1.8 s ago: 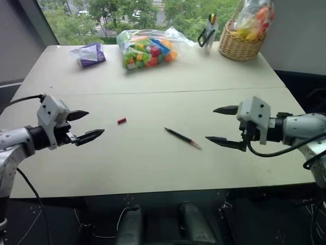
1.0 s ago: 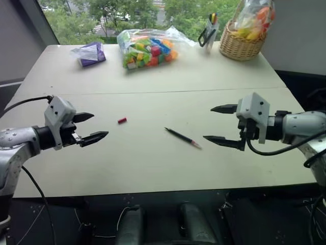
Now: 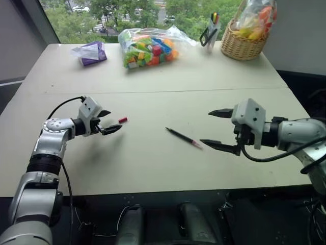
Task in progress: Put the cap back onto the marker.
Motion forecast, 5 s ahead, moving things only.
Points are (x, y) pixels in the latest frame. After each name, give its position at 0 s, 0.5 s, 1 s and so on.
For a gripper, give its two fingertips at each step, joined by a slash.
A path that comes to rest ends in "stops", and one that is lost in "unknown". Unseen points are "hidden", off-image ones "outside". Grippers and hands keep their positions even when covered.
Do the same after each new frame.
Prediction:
small red marker cap: (122, 120) (122, 120) (122, 121) (122, 122) (125, 123) (126, 125) (124, 127) (123, 126) (130, 128) (143, 126) (150, 128)
thin black marker: (183, 138) (183, 138) (183, 138) (183, 138) (183, 138) (183, 138) (183, 138) (183, 139) (195, 129) (193, 132) (188, 133)
left gripper: (111, 112)/(123, 126) (120, 111)/(130, 125) (122, 115)/(128, 124) (123, 119)/(127, 124) (127, 121)/(129, 124) (128, 123)/(130, 127) (126, 124)/(128, 129) (125, 123)/(127, 128) (132, 125)/(135, 129) (146, 124)/(148, 128) (153, 126)/(154, 130)
right gripper: (208, 114)/(199, 140) (212, 113)/(200, 138) (211, 111)/(198, 136) (210, 109)/(196, 134) (200, 110)/(186, 131) (193, 121)/(180, 137) (191, 127)/(181, 143) (186, 135)/(182, 142) (195, 128)/(193, 132) (193, 130)/(192, 134) (188, 130)/(188, 135)

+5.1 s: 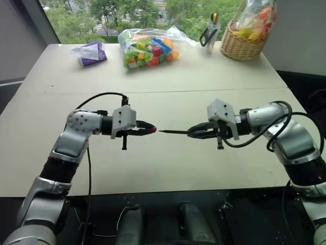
small red marker cap: (151, 129) (151, 131) (152, 131) (153, 135) (154, 137) (151, 137) (150, 137) stops
thin black marker: (187, 133) (188, 133) (186, 133) (182, 136) (179, 138) (175, 139) (173, 139) (173, 137) stops
left gripper: (154, 127)/(155, 131) (154, 129)/(155, 134) (155, 129)/(156, 133) (157, 133)/(157, 137) (157, 135)/(158, 139) (155, 135)/(155, 139) (154, 135)/(154, 139) stops
right gripper: (187, 130)/(187, 135) (187, 131)/(187, 135) (185, 131)/(185, 136) (183, 134)/(183, 139) (181, 136)/(180, 141) (176, 136)/(176, 141) (175, 136)/(174, 141) (174, 135)/(174, 139) stops

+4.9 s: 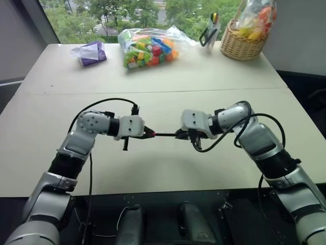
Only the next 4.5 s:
small red marker cap: (151, 134) (150, 136) (150, 136) (150, 135) (152, 137) (158, 135) (181, 113) (218, 103) (240, 109) (243, 115)
thin black marker: (174, 135) (172, 136) (172, 136) (173, 135) (174, 136) (180, 136) (200, 120) (231, 116) (249, 124) (251, 130)
left gripper: (154, 132)/(154, 137) (153, 133)/(153, 138) (154, 133)/(154, 138) (154, 132)/(154, 137) (156, 133)/(156, 139) (157, 134)/(157, 143) (154, 125)/(156, 136) (157, 120)/(160, 131) (161, 114)/(164, 126) (162, 112)/(166, 124)
right gripper: (175, 133)/(175, 137) (174, 134)/(173, 139) (174, 133)/(173, 138) (174, 133)/(174, 137) (175, 134)/(174, 139) (182, 133)/(181, 138) (201, 119)/(200, 123) (233, 118)/(231, 120) (251, 127)/(248, 129) (254, 133)/(251, 135)

